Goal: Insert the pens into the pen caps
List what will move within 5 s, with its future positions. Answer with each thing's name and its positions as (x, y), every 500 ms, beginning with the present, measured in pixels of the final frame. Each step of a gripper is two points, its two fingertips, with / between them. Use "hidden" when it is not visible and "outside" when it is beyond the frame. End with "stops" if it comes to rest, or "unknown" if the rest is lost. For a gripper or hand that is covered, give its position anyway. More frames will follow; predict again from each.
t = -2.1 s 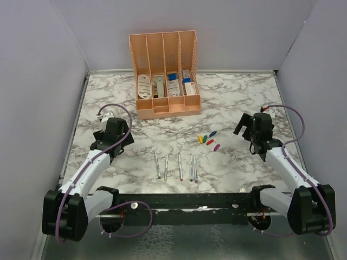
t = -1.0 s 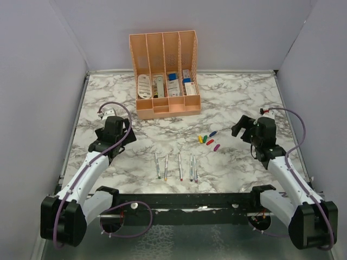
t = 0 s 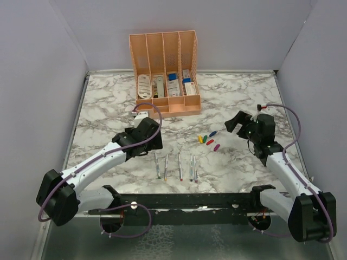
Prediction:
robot's left gripper: (139, 145)/(158, 143) (142, 156)/(161, 153) (147, 162)/(161, 160) (149, 167)/(160, 166) (149, 168)/(160, 168) (151, 168)/(161, 169) (152, 168)/(160, 168) (153, 170)/(159, 170) (153, 171)/(158, 171) stops

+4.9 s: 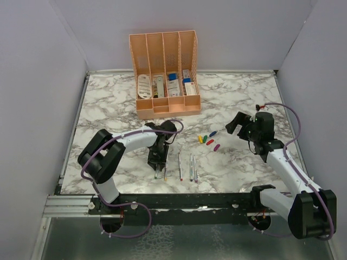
white pen with green end: (157, 166) (158, 166) (158, 166) (157, 164) (153, 158) (151, 153) hidden (162, 134) stops
robot's left gripper: (155, 171)/(160, 172) (158, 172)/(160, 172) (158, 172)/(159, 172) (158, 172)/(159, 172) (158, 169)/(158, 169) (151, 153)/(152, 153) (156, 143)/(157, 143) (163, 137)/(163, 137) stops
robot's right gripper: (227, 125)/(243, 131) (227, 125)/(243, 131) (227, 126)/(243, 132) (228, 131)/(240, 135) (216, 133)/(224, 134) (210, 133)/(217, 133) (207, 134)/(212, 134) (204, 137)/(209, 137) stops

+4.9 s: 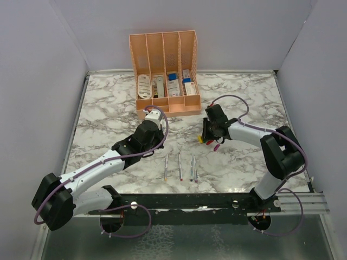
white pen with green end: (163, 133) (163, 133) (164, 133) (164, 133) (165, 133) (177, 131) (189, 130) (192, 126) stops
green pen cap: (205, 139) (205, 139) (205, 139) (205, 139) hidden (194, 107) (200, 101) (199, 100) (195, 102) (194, 104) (193, 104)
robot's left gripper: (164, 137)/(164, 137) (164, 137)/(164, 137) (164, 138)/(164, 138) (164, 138)/(165, 138) (165, 137)/(166, 137) (179, 136)/(180, 136) (191, 132)/(191, 132) (193, 130)/(194, 130) stops
robot's right gripper: (202, 137)/(207, 137) (201, 138)/(206, 138) (203, 139)/(207, 139) (203, 138)/(205, 138) (198, 130)/(200, 130) (192, 106)/(194, 106) (199, 101)/(201, 101) (197, 100)/(199, 99) (194, 103)/(196, 102) stops

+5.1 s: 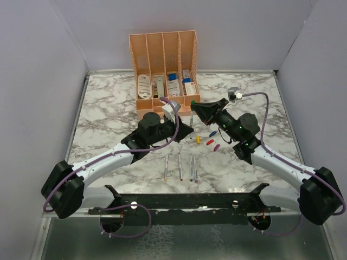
white pen with green end: (191, 125) (191, 124) (191, 121) (191, 120) (189, 117) (178, 121) (159, 135) (150, 136) stops
green pen cap: (193, 105) (192, 106) (191, 107) (190, 106) (188, 103) (177, 108) (160, 121) hidden hidden hidden hidden
robot's left gripper: (192, 128)/(193, 129) (193, 125)/(193, 126) (192, 124)/(192, 125) (191, 122)/(192, 123) (191, 122)/(191, 122) (183, 127)/(184, 127) (157, 138)/(158, 138) (151, 140)/(151, 140) (148, 138)/(150, 137) (146, 135)/(152, 135) (155, 144)/(160, 143)
robot's right gripper: (192, 104)/(193, 104) (191, 108)/(192, 107) (190, 108)/(191, 107) (190, 108)/(191, 107) (190, 107)/(191, 106) (188, 100)/(195, 96) (198, 97)/(206, 95) (201, 104)/(209, 102) (201, 105)/(210, 104) (202, 106)/(210, 105) (202, 116)/(212, 116)

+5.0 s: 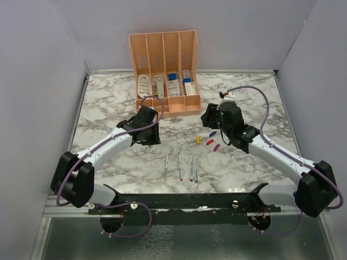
robot's left gripper: (155, 143)/(160, 143) (161, 162)/(169, 163) (161, 167)/(169, 167) (164, 168)/(171, 169) (164, 168)/(171, 170) (165, 171)/(167, 171) stops
robot's right gripper: (203, 116)/(212, 116) (204, 123)/(213, 123) (204, 125)/(213, 125) (204, 125)/(213, 125) (204, 125)/(213, 126) (205, 125)/(214, 126) (204, 125)/(215, 126) (204, 125)/(215, 126) (204, 125)/(215, 126) (205, 125)/(215, 126) (204, 133)/(209, 133)

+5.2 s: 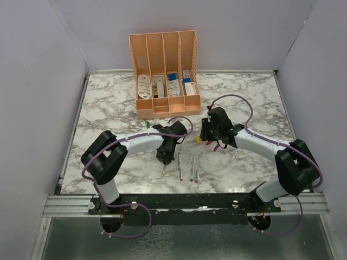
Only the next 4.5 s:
white pen with yellow end: (165, 163) (168, 148) (168, 141) (164, 138) (162, 136) (165, 133) (174, 128) (189, 120) (195, 120) (197, 122)
yellow pen cap: (198, 140) (198, 140) (198, 140) (198, 140) (198, 140) hidden (210, 101) (207, 95) (204, 95) (202, 97)
robot's left gripper: (165, 163)/(167, 163) (167, 149)/(169, 149) (166, 142)/(168, 142) (164, 139)/(166, 139) (161, 138)/(162, 138) (164, 136)/(165, 136) (174, 130)/(175, 130) (191, 121)/(192, 122) (196, 122)/(197, 123) (198, 124)/(199, 124)
robot's right gripper: (201, 136)/(208, 135) (196, 135)/(203, 134) (197, 138)/(202, 137) (195, 139)/(199, 138) (195, 140)/(199, 140) (197, 140)/(198, 139) (206, 107)/(207, 107) (206, 95)/(208, 94) (203, 96)/(204, 95) (201, 98)/(202, 97)

